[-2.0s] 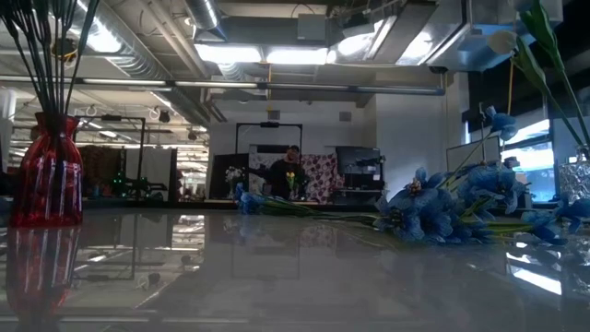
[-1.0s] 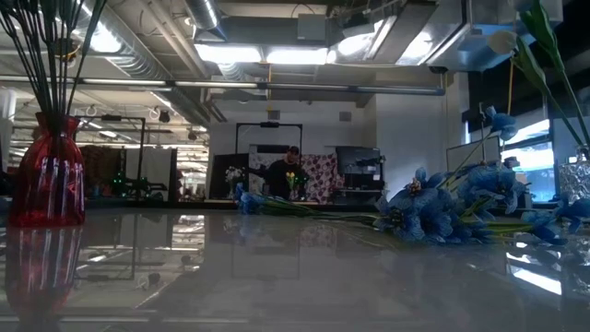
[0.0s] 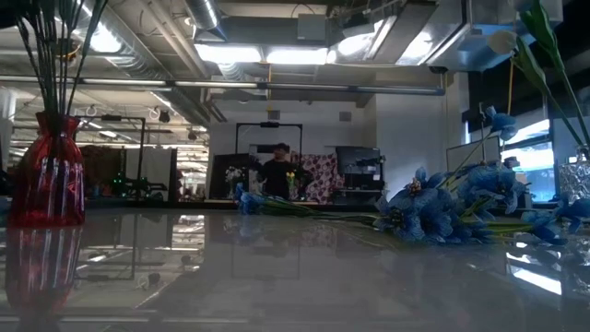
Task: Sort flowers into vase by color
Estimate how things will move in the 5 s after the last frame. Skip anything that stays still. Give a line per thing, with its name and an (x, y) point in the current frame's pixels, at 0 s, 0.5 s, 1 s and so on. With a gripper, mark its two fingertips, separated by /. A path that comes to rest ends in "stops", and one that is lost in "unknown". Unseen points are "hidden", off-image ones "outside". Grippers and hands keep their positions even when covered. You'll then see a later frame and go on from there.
robot's right gripper: outside outside outside outside outside outside outside/(453, 1) outside/(453, 4) outside/(456, 7) outside outside/(415, 3)

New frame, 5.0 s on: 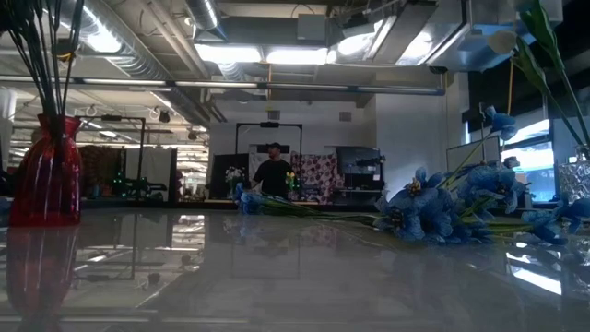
robot's right gripper: outside/(415, 3) outside/(416, 3) outside/(416, 3) outside outside outside outside outside outside outside outside

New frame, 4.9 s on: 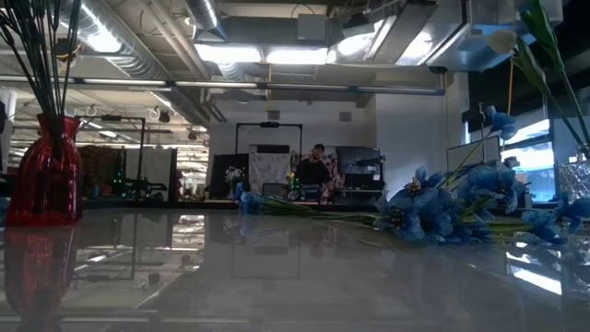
pale tulip with green leaves: hidden hidden hidden hidden (324, 20) hidden hidden hidden (544, 18) (548, 33) (552, 48)
robot's right gripper: outside outside outside outside outside outside outside outside outside outside outside/(534, 3)

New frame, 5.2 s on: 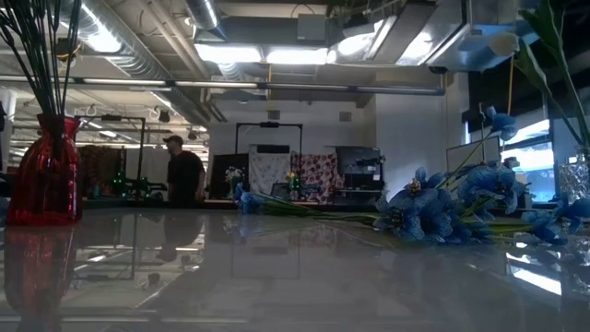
pale tulip with green leaves: (553, 53) (551, 74) (550, 84) (549, 90) stops
robot's right gripper: (547, 6)/(542, 14) outside/(546, 10) outside outside outside outside (407, 13)/(381, 38) (462, 86)/(424, 90) (489, 115)/(456, 107) (474, 135)/(431, 146) (416, 154)/(397, 139)

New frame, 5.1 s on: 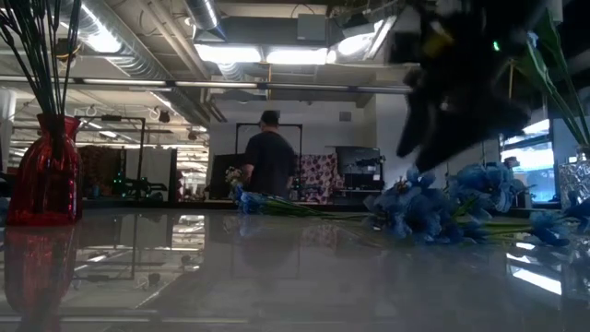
bunch of blue flowers: (464, 207) (461, 205) (466, 205) (466, 205) (466, 205) (466, 205) (466, 205) (468, 201) (470, 192) (466, 158) (463, 124)
robot's right gripper: (417, 168)/(403, 151) (508, 218)/(458, 207) (519, 150)/(430, 135) (488, 206)/(412, 177) (561, 195)/(451, 155) (467, 206)/(401, 177) (440, 252)/(405, 239) (451, 214)/(444, 213) (571, 230)/(523, 230) (566, 223)/(479, 223) (539, 259)/(459, 251)

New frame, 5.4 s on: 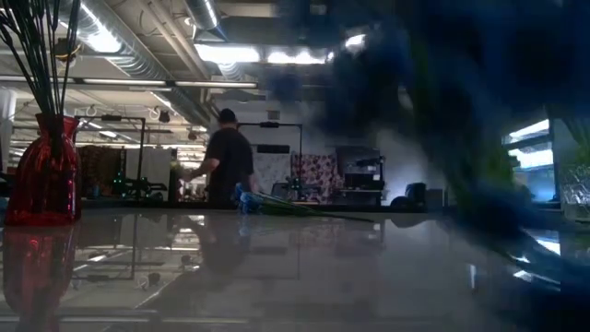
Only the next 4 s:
bunch of blue flowers: (461, 97) (456, 18) hidden hidden hidden hidden hidden hidden hidden
robot's right gripper: (481, 188)/(472, 189) outside outside outside outside outside outside outside outside

